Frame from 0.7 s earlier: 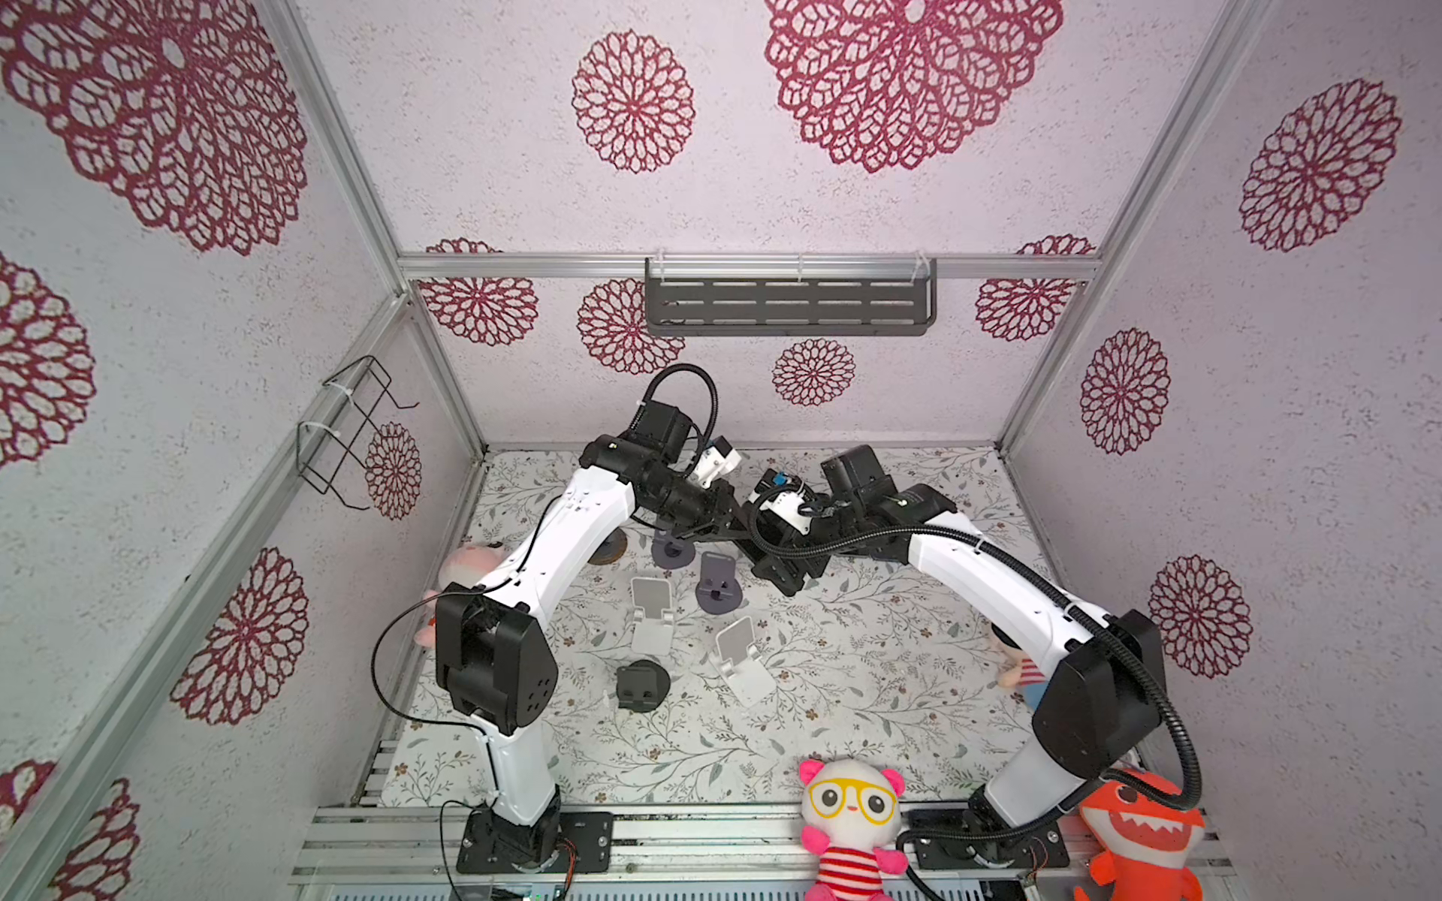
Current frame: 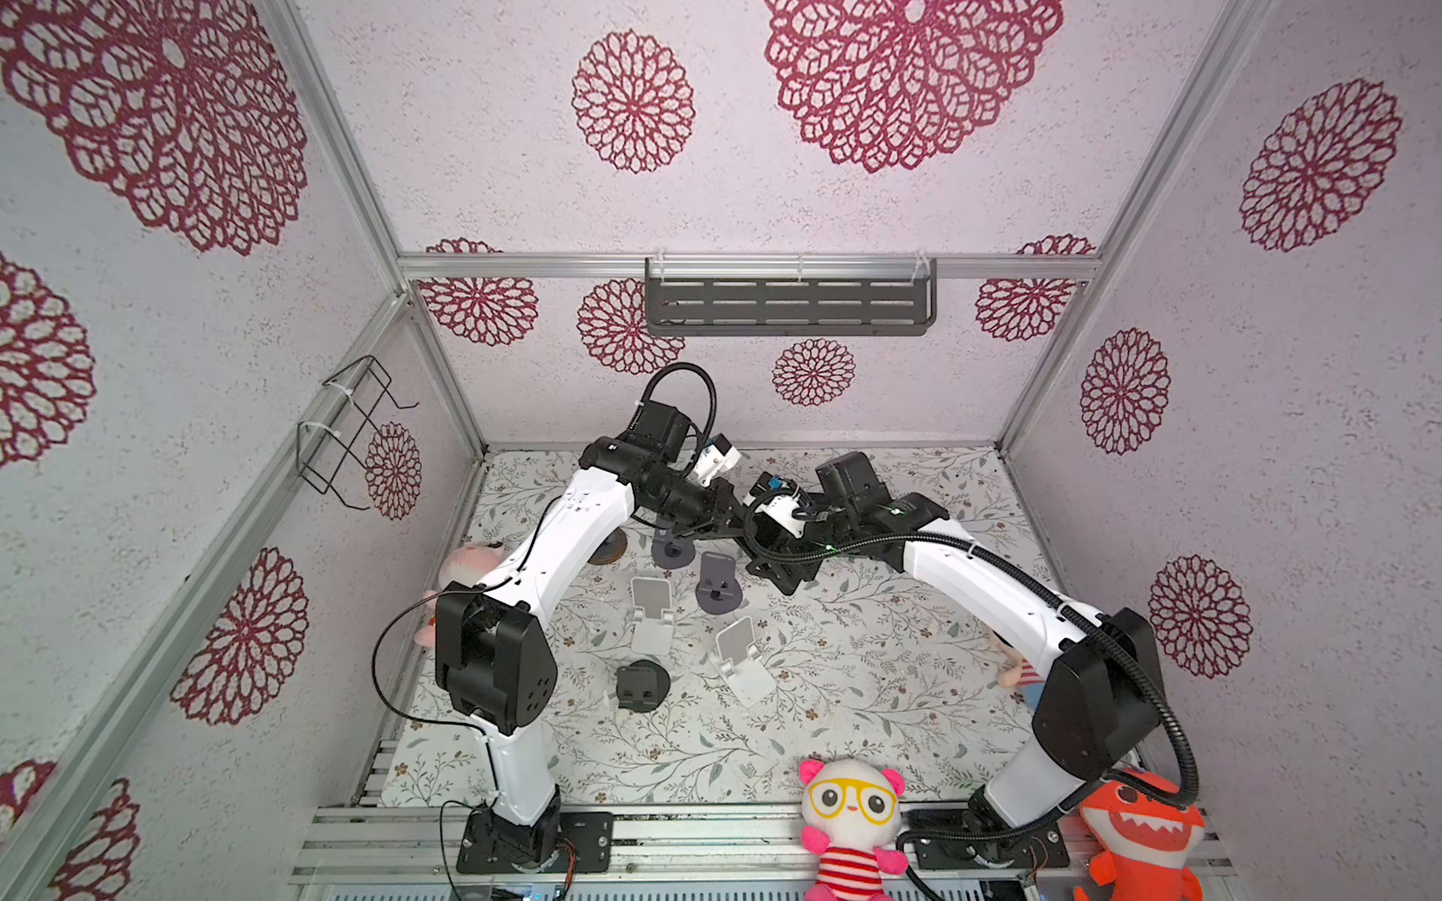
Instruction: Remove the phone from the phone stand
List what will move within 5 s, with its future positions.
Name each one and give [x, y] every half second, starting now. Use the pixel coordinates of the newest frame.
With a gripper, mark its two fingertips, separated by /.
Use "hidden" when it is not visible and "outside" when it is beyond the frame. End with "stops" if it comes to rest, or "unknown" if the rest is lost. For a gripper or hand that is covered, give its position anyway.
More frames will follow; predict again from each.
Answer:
black phone: [757, 541] [766, 534] [775, 527] [761, 509] [745, 506] [736, 512] stops
robot's left gripper: [752, 533]/[757, 532] [747, 535]/[760, 531] [702, 517]/[718, 512] [654, 538]/[675, 535] [641, 551]/[663, 548] stops
robot's right gripper: [750, 569]/[769, 537] [752, 562]/[774, 533] [765, 545]/[794, 523] [749, 518]/[785, 513] [726, 499]/[760, 502] [719, 501]/[751, 505] [717, 505]/[749, 510] [717, 505]/[749, 510] [717, 505]/[749, 510] [718, 508]/[753, 513] [722, 496]/[753, 499]

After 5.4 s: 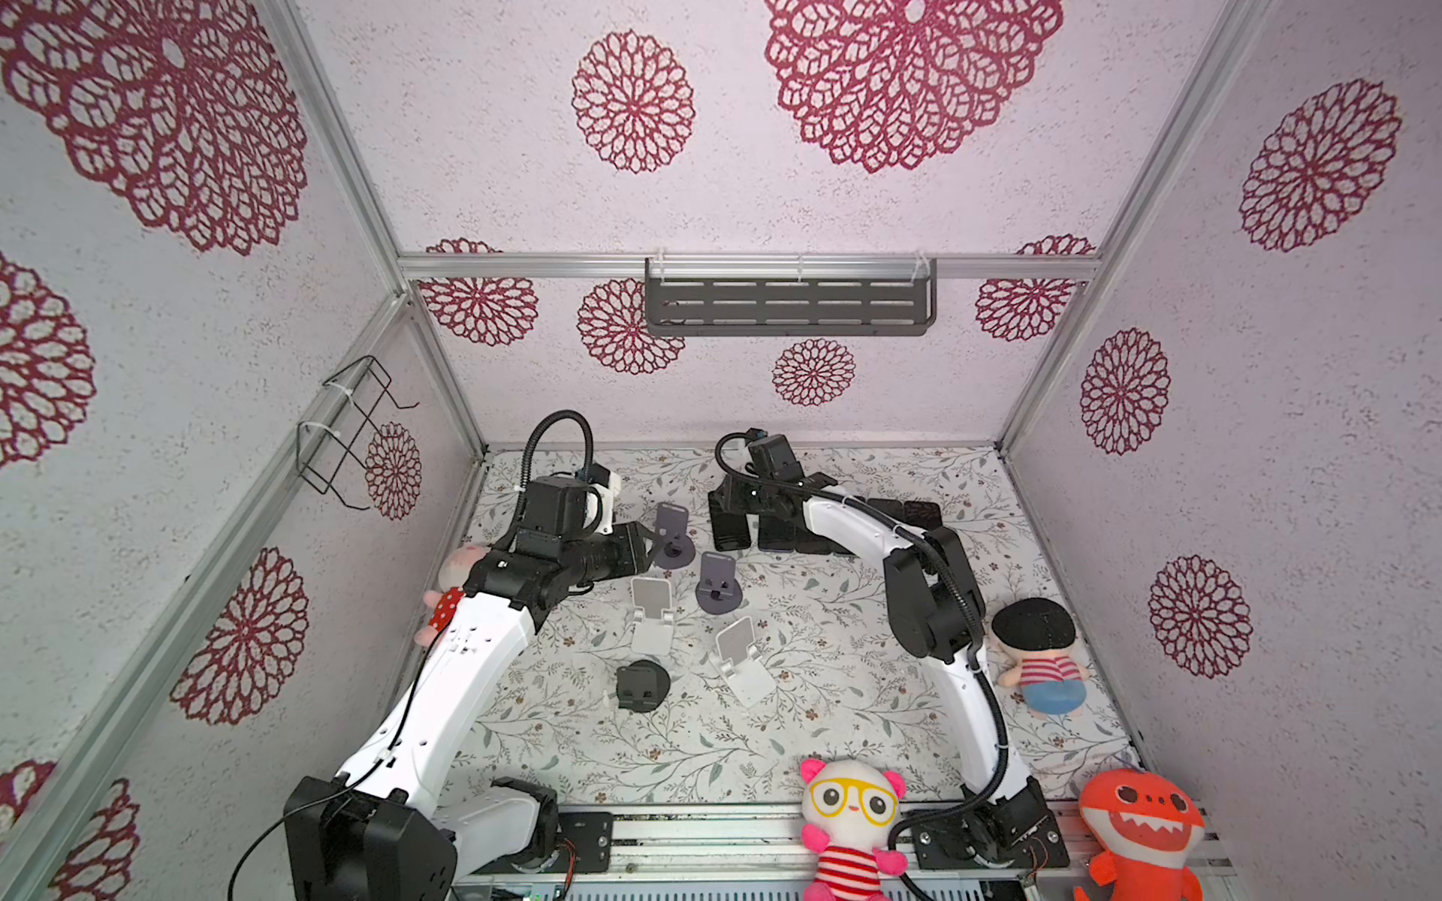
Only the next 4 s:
robot's left gripper: [641, 546]/[661, 542] [627, 545]/[651, 540] [571, 531]/[626, 520] [484, 579]/[545, 555] [482, 592]/[540, 569] [500, 565]/[556, 550] stops
robot's right gripper: [718, 492]/[736, 494] [745, 502]/[758, 501] [829, 515]/[880, 514] [910, 571]/[971, 572] [929, 590]/[991, 597] [921, 574]/[981, 579] stops

